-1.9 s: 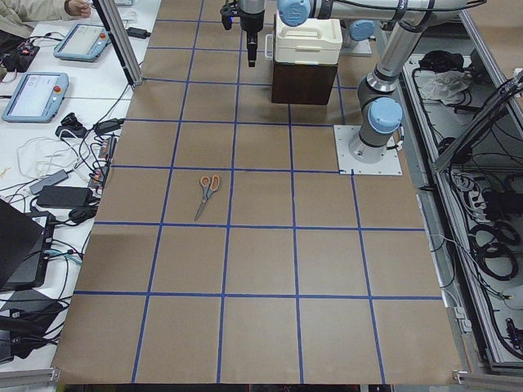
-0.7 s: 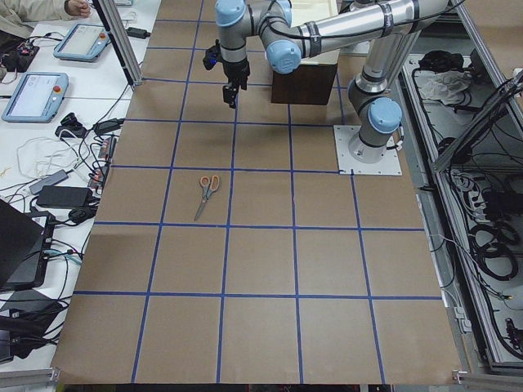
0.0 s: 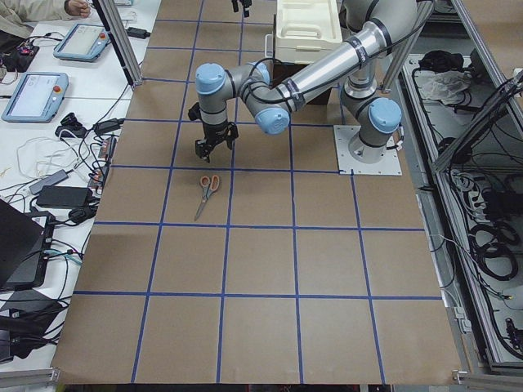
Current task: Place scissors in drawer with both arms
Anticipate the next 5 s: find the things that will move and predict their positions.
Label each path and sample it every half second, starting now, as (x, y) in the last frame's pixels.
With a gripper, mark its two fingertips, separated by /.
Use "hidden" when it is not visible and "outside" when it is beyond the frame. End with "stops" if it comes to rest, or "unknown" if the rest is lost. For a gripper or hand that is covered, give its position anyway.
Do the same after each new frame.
wooden drawer with white handle: (290, 55) (290, 55) (290, 55) (290, 55) (290, 55) (290, 55) (290, 55) (288, 55) (286, 55) (283, 55) (275, 55)
robot's left gripper: (209, 162)/(229, 150) (199, 185)/(222, 176) (197, 192)/(221, 189) (198, 193)/(219, 194) (198, 194)/(218, 197) (202, 195)/(216, 197) (205, 195)/(212, 196) (205, 195)/(212, 196) (204, 194)/(212, 195) (203, 193)/(211, 194) (201, 191)/(209, 192)
robot's right gripper: (247, 19)/(238, 15) (260, 30)/(243, 32) (264, 39)/(248, 45) (266, 41)/(250, 48) (270, 43)/(255, 50) (272, 45)/(257, 52) (272, 46)/(258, 53) (271, 48)/(261, 53) (267, 50)/(259, 54) (263, 50)/(254, 53) (255, 52)/(246, 55)

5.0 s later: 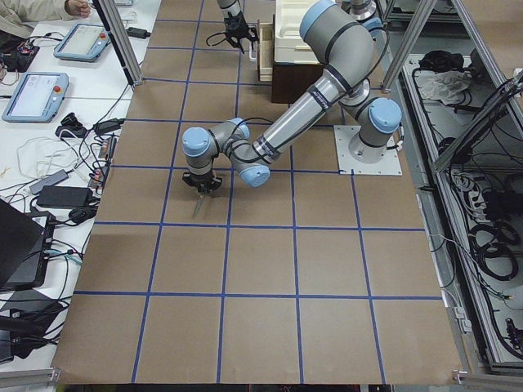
orange-handled scissors: (203, 190) (204, 173) (205, 157) (206, 142) (209, 135) (210, 128) (211, 123) (214, 117) (221, 99) (229, 81) (236, 66)
wooden drawer with white handle: (275, 55) (270, 55) (265, 55) (261, 55) (257, 55) (253, 55) stops
robot's left gripper: (201, 191)/(209, 192) (201, 179)/(209, 180) (203, 162)/(211, 163) (206, 143)/(214, 143) (208, 136)/(216, 137) (209, 132)/(217, 133) (210, 126)/(218, 127) (212, 122)/(220, 122) (216, 109)/(224, 109) (224, 89)/(231, 89) (236, 66)/(244, 65)
robot's right gripper: (255, 52)/(246, 55) (248, 51)/(240, 54) (243, 52)/(235, 55) (238, 52)/(229, 55) (235, 54)/(226, 56) (231, 55)/(222, 57) (229, 54)/(220, 56) (232, 47)/(215, 50) (231, 26)/(211, 26) outside outside

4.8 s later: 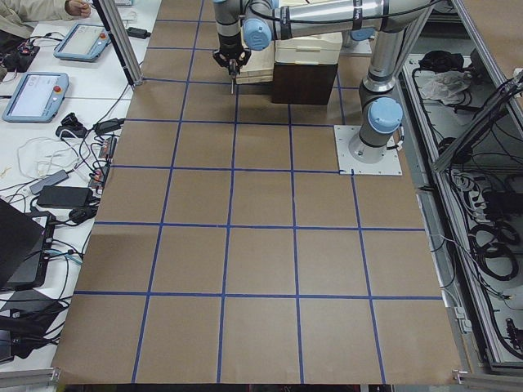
orange-handled scissors: (234, 69) (240, 59) (246, 49) (251, 43) (253, 48) (254, 51) stops
robot's left gripper: (232, 74)/(239, 73) (242, 54)/(250, 54) (246, 47)/(253, 47) (249, 49)/(255, 49) (251, 52)/(258, 52) (253, 55)/(260, 55) (251, 55)/(262, 55) (248, 49)/(267, 49) (244, 47)/(265, 45) (233, 55)/(254, 47) (232, 56)/(247, 42)

